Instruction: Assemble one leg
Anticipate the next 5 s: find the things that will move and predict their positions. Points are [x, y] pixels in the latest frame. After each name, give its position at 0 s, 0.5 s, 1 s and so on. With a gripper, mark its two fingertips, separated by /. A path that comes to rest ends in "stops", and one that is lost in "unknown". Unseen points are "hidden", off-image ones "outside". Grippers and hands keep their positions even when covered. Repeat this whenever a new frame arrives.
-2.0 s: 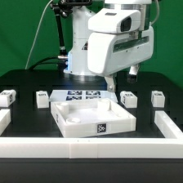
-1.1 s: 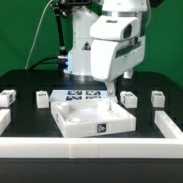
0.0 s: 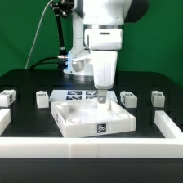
white square tabletop: [91, 117] [91, 117] [91, 117] [90, 117] [89, 118] [87, 118] [87, 118] [108, 123] [129, 127] stops
gripper: [101, 101]/[99, 94] [97, 102]/[93, 95] [91, 102]/[87, 95] [87, 111]/[84, 102] [87, 111]/[84, 104] [85, 107]/[85, 107] [86, 107]/[86, 107] [110, 112]/[110, 111] [125, 116]/[125, 115] [126, 118]/[124, 114] [127, 121]/[122, 111]

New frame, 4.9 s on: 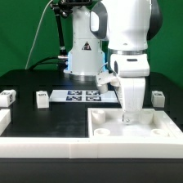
gripper: [127, 121]/[122, 111] [128, 114]/[124, 104] [128, 99]/[126, 91] [124, 99]/[137, 93] [134, 97]/[157, 94] [145, 94]/[170, 93] [149, 93]/[173, 92] [145, 92]/[169, 92] [146, 91]/[169, 92] [145, 97]/[168, 97] [147, 97]/[163, 97]

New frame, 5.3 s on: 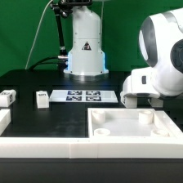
white table leg with tags: [156, 99] [155, 95] [156, 81] [158, 79] [156, 76] [155, 76] [159, 81] [162, 86] [162, 95] [163, 105] [163, 106]
gripper: [150, 97]/[160, 97] [150, 97]/[160, 97] [151, 77]/[161, 77] [153, 81]/[163, 80] [148, 74]/[159, 73] [150, 77]/[162, 75] [154, 82]/[166, 81] [153, 84]/[165, 82] [153, 94]/[167, 92] [153, 105]/[168, 103] [154, 107]/[168, 105]

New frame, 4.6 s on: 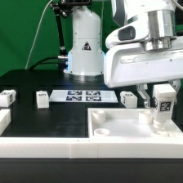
white table leg with tags: [163, 106] [163, 107] [160, 110] [160, 108] [160, 107] [161, 108] [160, 111] [157, 114] [158, 115] [159, 116] [160, 116]
gripper: [154, 106]/[168, 104] [153, 107]/[168, 106] [152, 111]/[166, 109] [155, 111]/[169, 109] [152, 106]/[166, 105] [153, 109]/[167, 107] [149, 114]/[163, 112] [152, 115]/[166, 114] [148, 116]/[169, 114] [143, 117]/[174, 114] [140, 110]/[173, 107]

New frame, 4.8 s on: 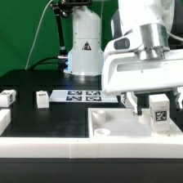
gripper: [141, 114]/[173, 110] [142, 111]/[174, 107] [143, 111]/[176, 104] [148, 113]/[169, 109] [151, 112]/[167, 110] [151, 110]/[166, 112] [153, 108]/[161, 113] [151, 106]/[164, 116] [144, 107]/[175, 115] [143, 110]/[179, 111] [146, 112]/[174, 109]

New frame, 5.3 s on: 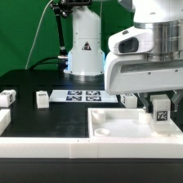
gripper: [152, 112]/[168, 110] [152, 111]/[167, 112] [153, 109]/[165, 114] [156, 108]/[163, 115] [149, 106]/[171, 117] [145, 108]/[178, 115] [143, 112]/[178, 112] [150, 113]/[169, 111] [152, 112]/[168, 112] [153, 111]/[166, 114] [156, 110]/[165, 115]

